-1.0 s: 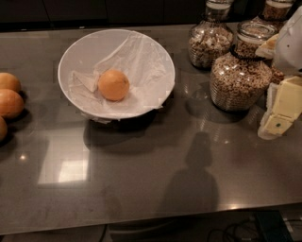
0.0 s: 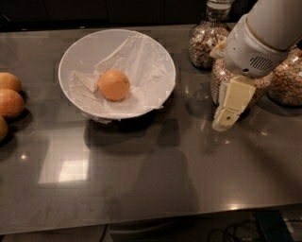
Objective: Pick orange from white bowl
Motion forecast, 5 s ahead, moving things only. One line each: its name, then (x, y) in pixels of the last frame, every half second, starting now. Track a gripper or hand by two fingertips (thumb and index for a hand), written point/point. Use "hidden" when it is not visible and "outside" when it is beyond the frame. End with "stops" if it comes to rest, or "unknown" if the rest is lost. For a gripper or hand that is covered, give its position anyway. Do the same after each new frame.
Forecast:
robot gripper: (218, 128)/(211, 55) (197, 121)/(190, 47) (193, 120)/(185, 46) (170, 109)/(161, 41) (156, 103)/(148, 40) (145, 100)/(137, 41) (134, 98)/(125, 42) (129, 96)/(123, 42) (127, 96)/(122, 44) (125, 96)/(121, 48) (121, 95)/(117, 56)
human hand: outside (97, 20)/(93, 23) (201, 15)/(198, 17) outside outside outside outside outside outside outside outside

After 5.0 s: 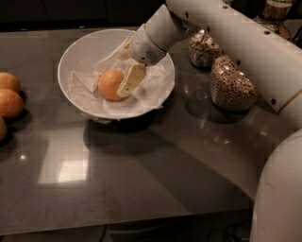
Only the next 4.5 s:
orange: (114, 85) (114, 85) (114, 85) (114, 85) (115, 85) (114, 84) (115, 84) (117, 82) (124, 74) (133, 61)
robot gripper: (121, 95)/(117, 56) (119, 97)/(114, 58) (116, 99)/(109, 61) (112, 102)/(105, 63) (109, 105)/(101, 65) (109, 100)/(105, 68) (109, 99)/(107, 69) (112, 97)/(110, 67) (119, 90)/(117, 58) (128, 80)/(124, 45)

